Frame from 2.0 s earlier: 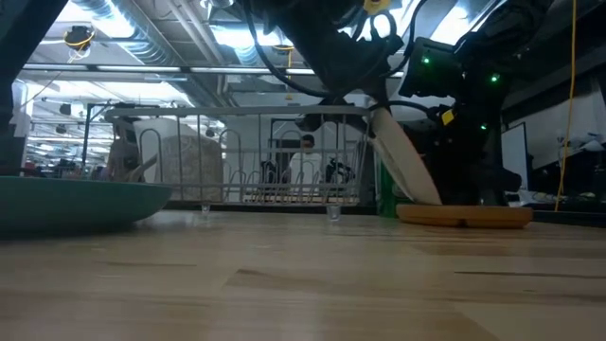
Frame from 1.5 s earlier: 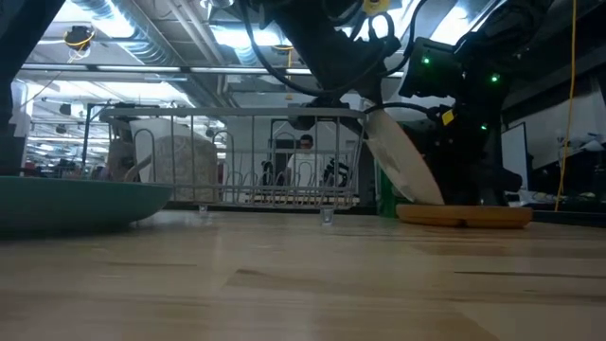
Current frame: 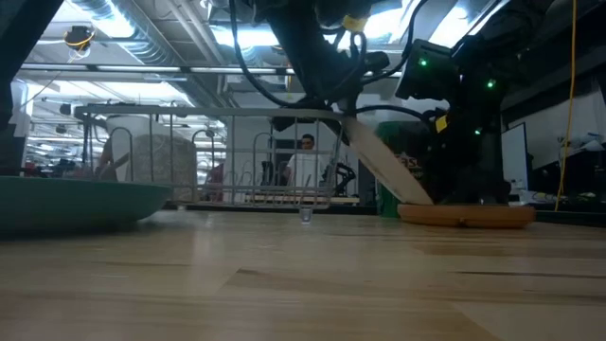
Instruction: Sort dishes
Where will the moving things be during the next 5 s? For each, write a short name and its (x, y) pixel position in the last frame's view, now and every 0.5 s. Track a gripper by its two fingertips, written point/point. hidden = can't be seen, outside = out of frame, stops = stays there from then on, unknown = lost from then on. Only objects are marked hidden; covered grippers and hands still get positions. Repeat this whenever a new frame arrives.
orange patterned plate: (388, 162) (392, 162) (398, 161) (408, 153) (414, 145) (418, 139) (418, 139) (418, 139) (417, 138) (418, 131) (422, 126)
white wire dish rack: (212, 158) (212, 158) (213, 157) (219, 156) (223, 153) (226, 152) stops
beige patterned mug: (156, 168) (156, 168) (157, 168) (164, 166) (169, 165) stops
robot's left gripper: (358, 138)/(353, 141) (357, 139)/(353, 141) (360, 137)/(357, 139) (365, 134)/(361, 137) (376, 124)/(373, 127) stops
robot's right gripper: (424, 212)/(423, 211) (429, 205)/(429, 204) (456, 188)/(456, 187) (467, 157)/(467, 157) (467, 125)/(468, 126) (471, 137)/(473, 138) (466, 141)/(479, 151) (458, 169)/(466, 176) (456, 168)/(462, 177) (439, 157)/(442, 168) (462, 152)/(463, 164)

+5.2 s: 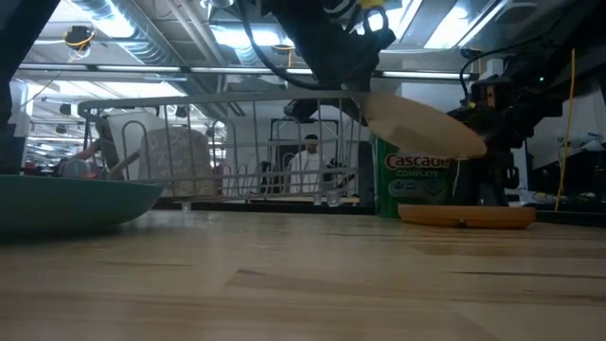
orange patterned plate: (424, 126) (424, 129) (425, 125) (432, 123) (434, 121) (432, 128) (430, 123) (429, 121) (425, 121) (423, 125) (422, 140)
white wire dish rack: (224, 148) (223, 148) (222, 148) (222, 148) (223, 149) (223, 151) (227, 151) (227, 151) (221, 155) (214, 155) (210, 155)
beige patterned mug: (169, 163) (167, 163) (165, 164) (165, 164) (166, 164) (166, 165) (168, 165) (169, 166) (164, 168) (157, 168) (153, 168)
robot's left gripper: (373, 122)/(368, 126) (378, 124)/(372, 129) (373, 129)/(368, 133) (376, 127)/(369, 133) (379, 126)/(370, 133) (380, 127)/(371, 134) (383, 127)/(374, 134) (383, 127)/(375, 134) (385, 122)/(367, 137) (369, 117)/(352, 131) (348, 117)/(334, 129)
robot's right gripper: (462, 150)/(464, 162) (463, 153)/(463, 161) (463, 146)/(463, 154) (479, 140)/(480, 144) (480, 129)/(480, 134) (472, 137)/(472, 143) (455, 122)/(454, 135) (454, 127)/(454, 131) (454, 128)/(454, 129) (454, 132)/(454, 134) (454, 141)/(454, 143)

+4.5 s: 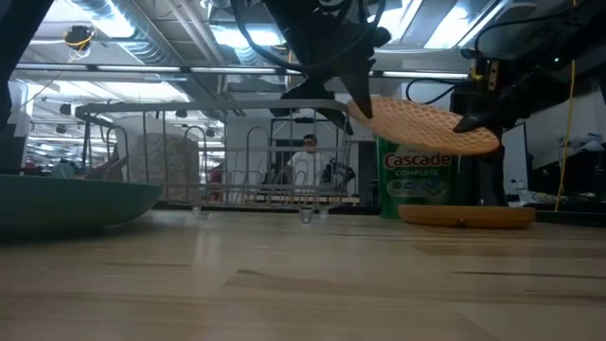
orange patterned plate: (423, 125) (422, 140) (427, 138) (426, 112) (421, 81) (414, 63) (401, 61) (395, 61) (392, 59) (390, 68) (388, 74)
white wire dish rack: (214, 155) (210, 155) (209, 155) (209, 155) (209, 155) (209, 155) (209, 155) (209, 155) (237, 155) (255, 156) (259, 162)
beige patterned mug: (157, 168) (153, 168) (152, 168) (152, 168) (152, 168) (152, 168) (152, 168) (152, 168) (183, 169) (203, 170) (207, 172)
robot's left gripper: (369, 117)/(352, 131) (348, 117)/(334, 129) (331, 128)/(321, 138) (323, 116)/(316, 126) (278, 73)/(276, 79) (263, 76)/(258, 69) (308, 61)/(294, 52) (315, 119)/(308, 118) (348, 118)/(348, 118) (364, 111)/(364, 111) (376, 138)/(377, 140)
robot's right gripper: (454, 132)/(454, 134) (454, 141)/(454, 143) (461, 140)/(461, 142) (458, 103)/(458, 104) (460, 75)/(461, 77) (451, 58)/(452, 60) (439, 55)/(440, 57) (434, 53)/(434, 54) (432, 55)/(433, 57) (425, 61)/(425, 62) (424, 66)/(424, 67)

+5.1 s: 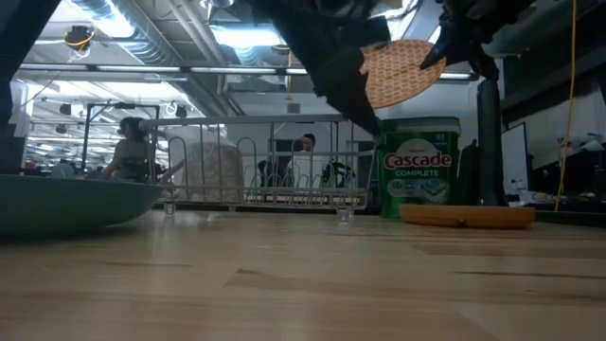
orange patterned plate: (388, 75) (388, 78) (388, 79) (388, 79) (382, 89) (363, 106) (356, 117) (343, 128) (341, 129) (335, 133) (323, 133)
white wire dish rack: (259, 163) (259, 163) (259, 163) (259, 163) (258, 162) (257, 160) (257, 159) (257, 159) (257, 159) (257, 159) (239, 158)
beige patterned mug: (207, 172) (207, 172) (207, 172) (207, 172) (204, 171) (199, 170) (198, 169) (198, 169) (198, 169) (198, 169) (180, 168)
robot's left gripper: (375, 130)/(377, 131) (335, 87)/(334, 86) (211, 88)/(208, 88) (168, 113)/(168, 113) (148, 132)/(148, 132) (183, 137)/(183, 137) (206, 134)/(205, 134) (208, 132)/(207, 132) stops
robot's right gripper: (424, 67)/(425, 68) (425, 68)/(426, 70) (428, 70)/(429, 71) (427, 70)/(428, 71) (421, 83)/(422, 84) (398, 94)/(399, 95) (389, 97)/(390, 98) (377, 110)/(378, 111) (375, 106)/(376, 107) (370, 116)/(371, 117) (358, 117)/(359, 118)

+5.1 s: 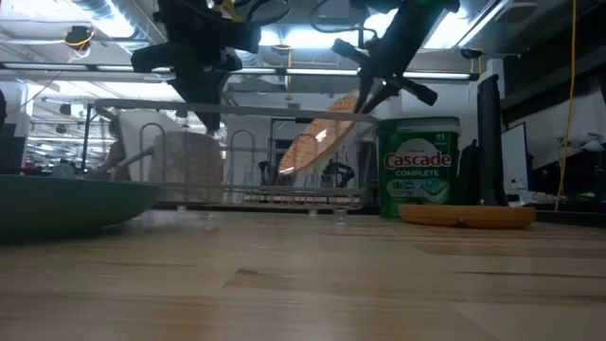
orange patterned plate: (321, 133) (316, 131) (315, 130) (316, 129) (319, 128) (328, 131) (334, 134) (336, 135) (335, 135) (333, 134) (325, 146)
white wire dish rack: (236, 158) (225, 157) (224, 157) (224, 157) (230, 158) (253, 159) (271, 159) (281, 158) stops
beige patterned mug: (177, 168) (166, 168) (166, 168) (166, 168) (172, 168) (195, 168) (214, 169) (227, 169) stops
robot's left gripper: (214, 131)/(214, 131) (215, 128)/(215, 128) (155, 83)/(155, 83) (121, 100)/(121, 100) (125, 131)/(125, 131) (143, 142)/(143, 142) (157, 139)/(157, 139) (155, 153)/(155, 153) (154, 153)/(154, 153) (147, 154)/(147, 154) (147, 154)/(147, 154)
robot's right gripper: (355, 116)/(356, 116) (351, 113)/(352, 114) (351, 113)/(352, 114) (352, 112)/(353, 113) (353, 112)/(354, 112) (361, 115)/(362, 116) (366, 119)/(368, 120) (358, 118)/(363, 121) (356, 119)/(362, 123) (346, 112)/(359, 120) (338, 106)/(352, 116)

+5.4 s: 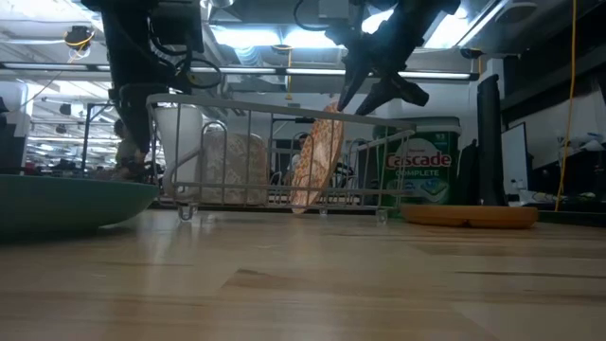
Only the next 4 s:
robot's left gripper: (146, 153)/(146, 153) (113, 132)/(113, 132) (70, 101)/(70, 101) (53, 99)/(52, 99) (53, 121)/(51, 119) (45, 139)/(34, 132) outside (1, 188)/outside (3, 189)/outside
robot's right gripper: (340, 109)/(353, 118) (340, 109)/(352, 119) (339, 103)/(348, 114) (331, 89)/(337, 103) (333, 85)/(338, 98) (350, 61)/(353, 75) (356, 65)/(359, 77) (357, 63)/(359, 75) (361, 17)/(353, 33)

